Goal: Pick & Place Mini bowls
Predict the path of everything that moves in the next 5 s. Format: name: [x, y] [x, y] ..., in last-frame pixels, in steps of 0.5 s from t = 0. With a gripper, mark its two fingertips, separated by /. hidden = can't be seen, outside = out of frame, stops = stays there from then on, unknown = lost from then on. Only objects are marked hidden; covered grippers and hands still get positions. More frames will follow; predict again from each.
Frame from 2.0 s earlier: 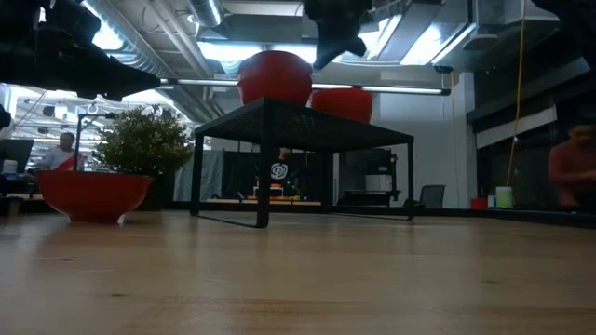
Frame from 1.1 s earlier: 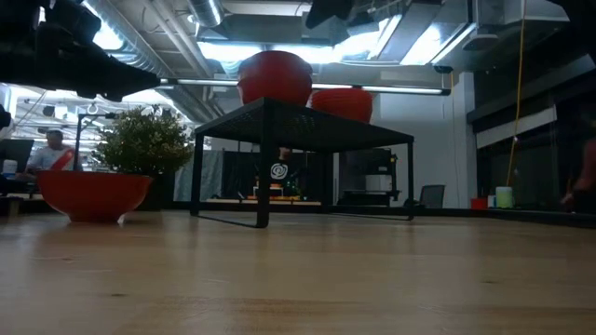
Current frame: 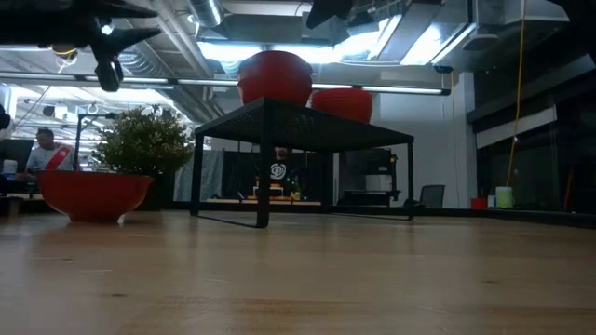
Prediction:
robot's left gripper: [160, 30]/[156, 17] [183, 14]/[181, 3] [165, 36]/[161, 27] [143, 70]/[137, 61] [126, 71]/[124, 60] [128, 72]/[126, 61] [126, 74]/[126, 63] [131, 105]/[128, 100] [120, 146]/[114, 148] [102, 159]/[95, 164] [103, 178]/[99, 182]
robot's right gripper: [305, 16]/[305, 17] [328, 26]/[328, 27] outside outside [483, 30]/[482, 32] [516, 49]/[514, 51] [500, 51]/[498, 53] [495, 57]/[493, 59] stops

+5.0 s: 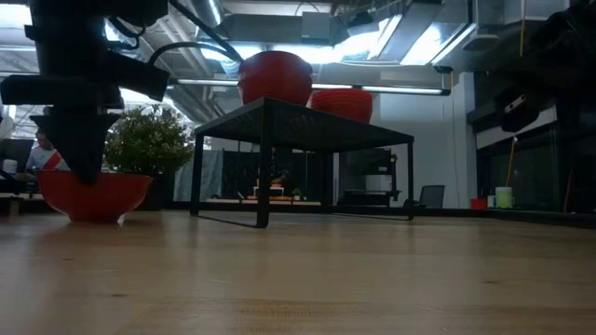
red mini bowl: [95, 195] [98, 187] [100, 179] [107, 137] [125, 96] [168, 50] [200, 25] [226, 18] [255, 20] [271, 31] [275, 47]
robot's left gripper: [103, 178]/[99, 182] [105, 179]/[105, 179] [98, 160]/[98, 160] [91, 104]/[91, 104] [107, 64]/[107, 64] [159, 9]/[159, 9] outside outside [245, 4]/[245, 4] [252, 11]/[252, 11] [259, 24]/[259, 24]

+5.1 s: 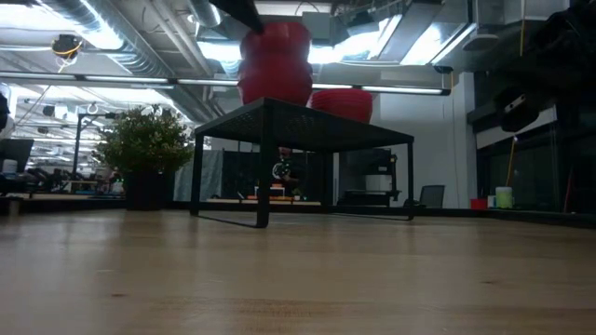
red mini bowl: [276, 50] [274, 63] stops
robot's left gripper: [258, 28]/[258, 28] [257, 44]/[256, 44] [261, 34]/[258, 32] outside outside outside outside outside outside outside outside

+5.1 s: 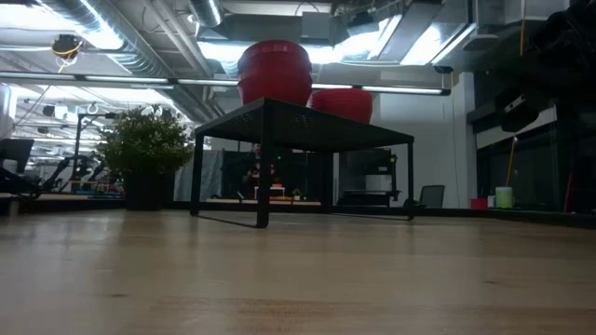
red mini bowl: hidden hidden hidden hidden hidden hidden [39, 0] hidden hidden [251, 0] [259, 1]

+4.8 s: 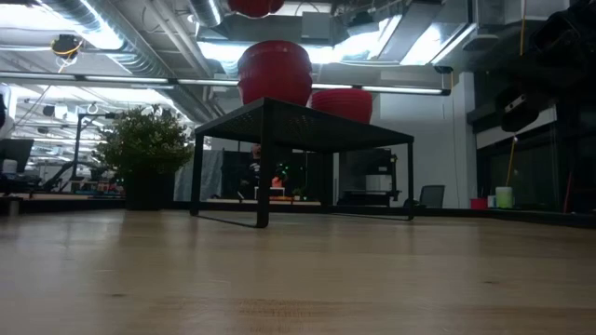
red mini bowl: [255, 0] [264, 4] [274, 23] [274, 41] [274, 56] stops
robot's left gripper: outside outside [280, 13]/[280, 12] [280, 40]/[280, 40] [279, 41]/[281, 37] [278, 33]/[281, 24] outside outside [176, 37]/[169, 21] [166, 66]/[160, 52] [167, 95]/[164, 85]

